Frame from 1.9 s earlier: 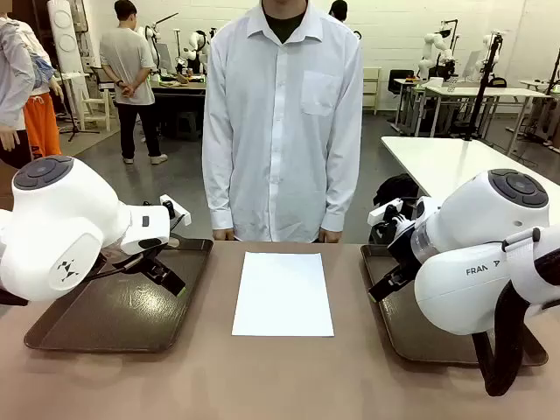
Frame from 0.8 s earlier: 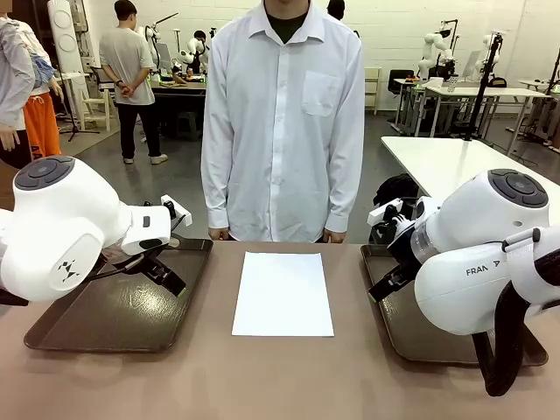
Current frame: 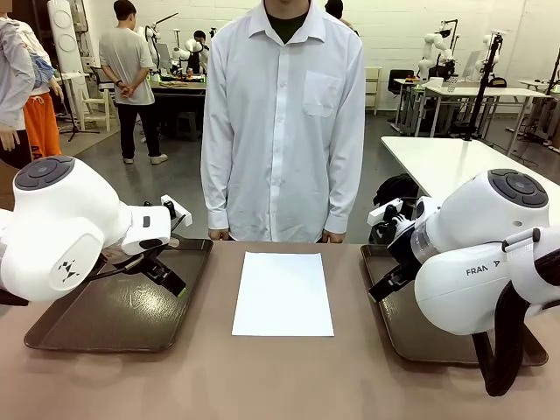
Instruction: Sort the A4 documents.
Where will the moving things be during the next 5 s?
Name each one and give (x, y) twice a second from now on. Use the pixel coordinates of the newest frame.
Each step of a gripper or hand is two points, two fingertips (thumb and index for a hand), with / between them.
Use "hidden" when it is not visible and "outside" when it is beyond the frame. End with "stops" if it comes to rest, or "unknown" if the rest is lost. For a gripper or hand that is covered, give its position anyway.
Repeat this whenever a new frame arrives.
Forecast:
white paper sheet: (283, 294) (283, 294) (283, 294) (283, 294) (283, 294) (283, 294) (283, 294) (283, 294) (282, 292) (281, 290) (276, 282)
hand on the left: (226, 241)/(218, 243) (226, 241)/(218, 243) (226, 241)/(218, 243) (226, 241)/(218, 243) (227, 240)/(219, 243) (230, 240)/(221, 243) (245, 242)/(235, 255) (253, 255)/(243, 258) (252, 257)/(244, 255) (247, 254)/(242, 253) (242, 241)/(240, 246)
hand on the right: (325, 242)/(333, 245) (325, 242)/(333, 245) (325, 242)/(333, 245) (325, 242)/(333, 245) (324, 242)/(332, 245) (321, 242)/(329, 246) (327, 244)/(333, 248) (318, 253)/(323, 261) (317, 252)/(322, 256) (315, 250)/(321, 253) (318, 241)/(322, 254)
robot's left gripper: (180, 292)/(152, 271) (182, 275)/(153, 257) (126, 235)/(103, 217) (92, 214)/(69, 200) (87, 212)/(63, 198) stops
robot's right gripper: (403, 276)/(374, 296) (412, 255)/(382, 274) (465, 232)/(436, 247) (491, 217)/(464, 226) stops

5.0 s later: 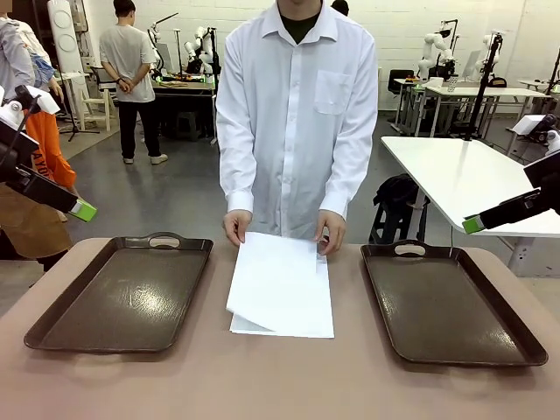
white paper sheet: (276, 282) (285, 234) (287, 224) (296, 219) (305, 215) (305, 213) (295, 211) stops
hand on the left: (242, 241)/(240, 246) (255, 220)/(249, 220) (255, 211)/(249, 213) (231, 214)/(216, 221) (206, 218)/(183, 229) (189, 220)/(162, 235) (178, 223)/(153, 241) stops
hand on the right: (318, 241)/(322, 254) (322, 213)/(331, 220) (324, 209)/(333, 215) (330, 206)/(340, 212) (337, 204)/(347, 208) (336, 201)/(347, 204) (322, 199)/(333, 201) stops
robot's left gripper: (87, 213)/(64, 200) (87, 213)/(64, 200) (87, 213)/(64, 200) (87, 213)/(64, 200) (87, 213)/(64, 200) (87, 213)/(64, 200) (87, 214)/(64, 200) (133, 221)/(109, 221) (186, 197)/(169, 218) (227, 194)/(215, 223) (249, 187)/(242, 220)

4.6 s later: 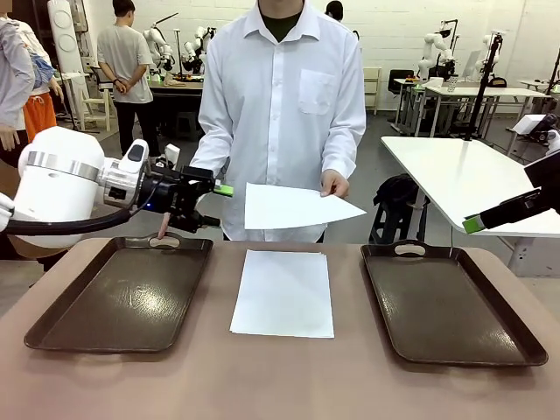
white paper sheet: (297, 207) (296, 208) (295, 209) (294, 209) (294, 208) (294, 208) (294, 209) (294, 210) (294, 213) (283, 220) (245, 226)
hand on the right: (322, 195)/(333, 198) (321, 195)/(333, 198) (321, 196)/(333, 198) (320, 196)/(333, 199) (320, 196)/(333, 199) (320, 197)/(333, 199) (320, 196)/(333, 199) (320, 196)/(333, 199) (320, 196)/(333, 199) (321, 195)/(327, 198) (318, 197)/(311, 198)
robot's left gripper: (232, 193)/(221, 222) (253, 186)/(247, 220) (259, 186)/(256, 221) (265, 192)/(263, 217) (265, 195)/(264, 204) (265, 200)/(265, 201) (265, 198)/(265, 199) (265, 199)/(265, 199) (265, 199)/(265, 199) (264, 198)/(264, 199) (227, 191)/(227, 192)

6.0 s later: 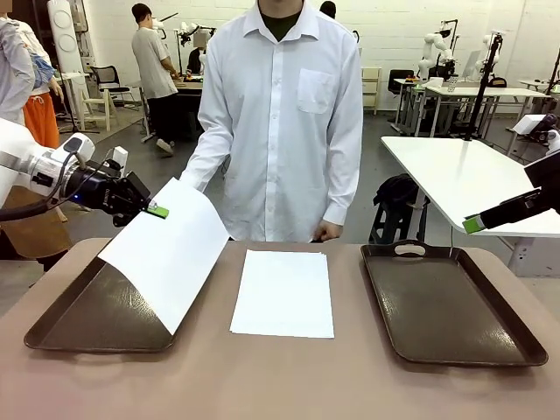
white paper sheet: (171, 250) (163, 255) (150, 263) (148, 279) (146, 283) (144, 288) (143, 291) stops
hand on the left: (185, 217)/(156, 234) (185, 216)/(157, 232) (185, 215)/(157, 230) (185, 215)/(157, 230) (184, 216)/(156, 231) (185, 217)/(158, 231) (191, 218)/(174, 225) (201, 222)/(191, 226) (219, 234)/(211, 236) (223, 238)/(216, 241) (223, 238)/(216, 241)
robot's left gripper: (166, 216)/(166, 216) (159, 223)/(159, 223) (146, 235)/(145, 236) (137, 252)/(137, 253) (134, 262)/(134, 262) (131, 262)/(121, 268) (132, 257)/(107, 269) (125, 253)/(92, 264) (127, 251)/(94, 263) (127, 251)/(94, 263) (144, 241)/(112, 246)

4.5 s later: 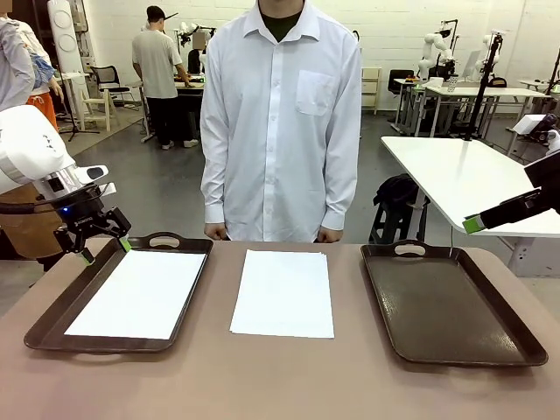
white paper sheet: (284, 294) (284, 294) (284, 294) (284, 294) (284, 294) (284, 294) (284, 294) (284, 294) (284, 293) (284, 292) (277, 282)
hand on the left: (223, 238)/(216, 241) (223, 238)/(216, 241) (223, 238)/(216, 241) (223, 238)/(216, 241) (223, 238)/(216, 241) (224, 239)/(217, 241) (225, 239)/(218, 241) (232, 224)/(227, 228) (242, 228)/(236, 231) (250, 247)/(244, 248) (242, 240)/(238, 243)
hand on the right: (319, 240)/(325, 243) (319, 240)/(325, 243) (319, 240)/(325, 243) (319, 240)/(325, 243) (319, 240)/(325, 243) (320, 240)/(326, 243) (320, 241)/(326, 243) (321, 227)/(326, 231) (322, 230)/(326, 236) (322, 248)/(327, 255) (318, 241)/(322, 251)
robot's left gripper: (127, 251)/(94, 263) (144, 241)/(112, 246) (180, 183)/(162, 182) (113, 184)/(109, 175) (91, 179)/(79, 166) (99, 179)/(84, 168) stops

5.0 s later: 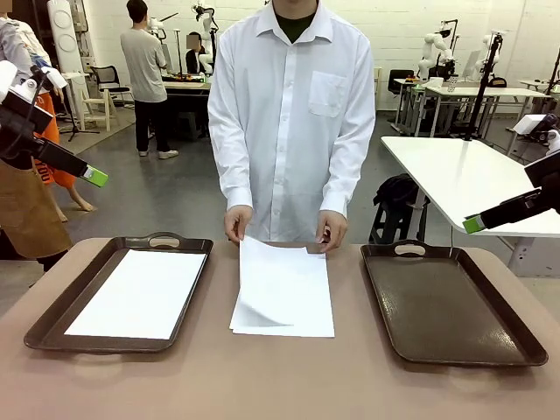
white paper sheet: (277, 282) (289, 234) (293, 218) (287, 212) (284, 212) (293, 212) (298, 211) (296, 211) (293, 210) (289, 210) (286, 208)
hand on the left: (242, 240)/(238, 243) (255, 213)/(249, 216) (258, 204)/(252, 207) (253, 199)/(249, 203) (245, 201)/(236, 206) (212, 214)/(189, 224) (196, 220)/(166, 232) (193, 219)/(163, 232) stops
hand on the right: (318, 241)/(322, 251) (322, 215)/(331, 220) (323, 205)/(334, 209) (320, 201)/(330, 204) (320, 201)/(331, 205) (330, 203)/(341, 205) (333, 203)/(345, 205) (329, 202)/(341, 204) (323, 201)/(335, 202) (317, 199)/(330, 201) (317, 198)/(329, 200)
robot's left gripper: (102, 180)/(87, 171) (102, 180)/(87, 171) (102, 180)/(87, 171) (102, 180)/(87, 171) (102, 180)/(87, 171) (102, 180)/(87, 171) (102, 180)/(87, 171) (102, 180)/(87, 171) (102, 180)/(87, 171) (144, 184)/(129, 185) (189, 183)/(174, 199)

